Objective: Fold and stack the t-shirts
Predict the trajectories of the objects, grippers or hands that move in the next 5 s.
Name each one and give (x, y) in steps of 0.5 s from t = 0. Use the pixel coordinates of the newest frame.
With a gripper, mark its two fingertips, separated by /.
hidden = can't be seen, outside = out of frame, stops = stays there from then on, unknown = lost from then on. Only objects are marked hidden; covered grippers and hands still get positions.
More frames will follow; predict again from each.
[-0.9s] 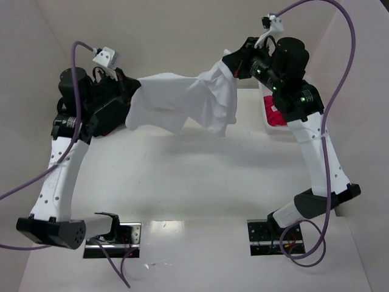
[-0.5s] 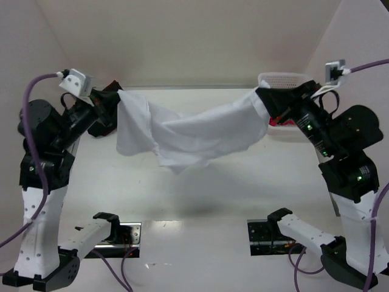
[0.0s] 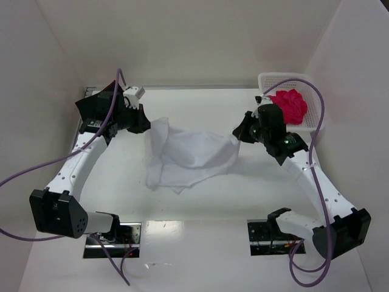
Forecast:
white t-shirt: (188, 156) (187, 100) (176, 95) (182, 114) (168, 120) (177, 86) (232, 153) stops
robot's left gripper: (152, 125)/(152, 125) (129, 83)/(129, 83) (87, 81)/(87, 81) (93, 102)/(93, 102) (108, 105)/(108, 105) (96, 87)/(96, 87) (116, 123)/(137, 126) (151, 121)/(166, 126) (187, 119)/(198, 123) (196, 125)/(207, 128) (201, 128)/(208, 129)
robot's right gripper: (234, 131)/(234, 131) (254, 64)/(254, 64) (278, 40)/(278, 40) (270, 61)/(270, 61) (232, 73)/(232, 73) (254, 53)/(254, 53) (260, 77)/(270, 80) (238, 91)/(253, 95) (239, 109)/(254, 113) (246, 108)/(261, 113) (247, 108)/(262, 113)

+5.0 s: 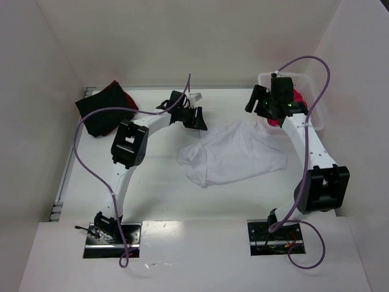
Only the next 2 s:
white t-shirt: (232, 153) (231, 152) (219, 148) (209, 146) (206, 145)
robot's left gripper: (201, 129)/(207, 129) (200, 126)/(200, 126) (167, 99)/(167, 99) (153, 103)/(153, 103) (153, 106)/(153, 106)
robot's right gripper: (247, 108)/(262, 113) (247, 110)/(262, 115) (240, 124)/(254, 129) (229, 127)/(242, 130) (221, 119)/(233, 120)

